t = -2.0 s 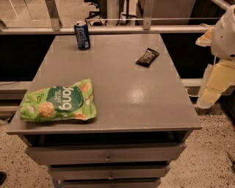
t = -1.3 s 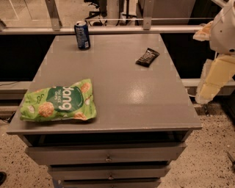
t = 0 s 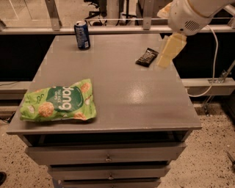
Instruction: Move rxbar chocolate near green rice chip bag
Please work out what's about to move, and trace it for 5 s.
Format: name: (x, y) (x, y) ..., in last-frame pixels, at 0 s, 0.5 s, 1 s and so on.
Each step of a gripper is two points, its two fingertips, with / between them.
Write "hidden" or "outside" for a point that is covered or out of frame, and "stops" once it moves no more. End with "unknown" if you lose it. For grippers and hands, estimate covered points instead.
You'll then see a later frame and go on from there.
black rxbar chocolate bar: (148, 58) (148, 58) (148, 58) (148, 58) (148, 58) (148, 57) (148, 57) (146, 55) (137, 54) (131, 70) (131, 69)
robot gripper with yellow fingers: (158, 70)/(158, 15) (143, 73)/(149, 30) (134, 70)/(149, 38) (136, 69)/(150, 40) (137, 67)/(151, 43) (138, 65)/(150, 46) (140, 63)/(146, 54) (140, 61)/(141, 57) (133, 58)/(131, 55) (124, 71)/(122, 67) (117, 90)/(115, 86)

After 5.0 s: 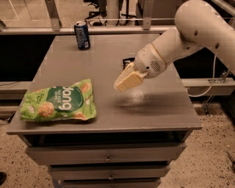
black rxbar chocolate bar: (131, 69) (131, 69) (131, 69) (131, 69) (131, 69) (131, 69) (131, 68) (125, 73) (119, 79) (113, 90) (106, 99)
robot gripper with yellow fingers: (117, 90)/(115, 86) (118, 91)/(116, 83) (120, 90)/(122, 66) (123, 89)/(133, 56) (123, 84)/(138, 55) (124, 82)/(136, 61) (125, 78)/(128, 70) (122, 77)/(121, 73) (119, 73)/(116, 70) (112, 83)/(109, 79) (105, 92)/(102, 89)

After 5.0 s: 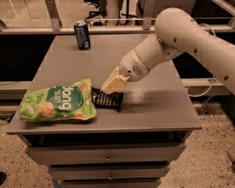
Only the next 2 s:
robot gripper with yellow fingers: (105, 92)/(102, 89) (104, 93)/(101, 90) (103, 99)/(104, 79) (118, 94)/(121, 60) (138, 81)/(143, 44)

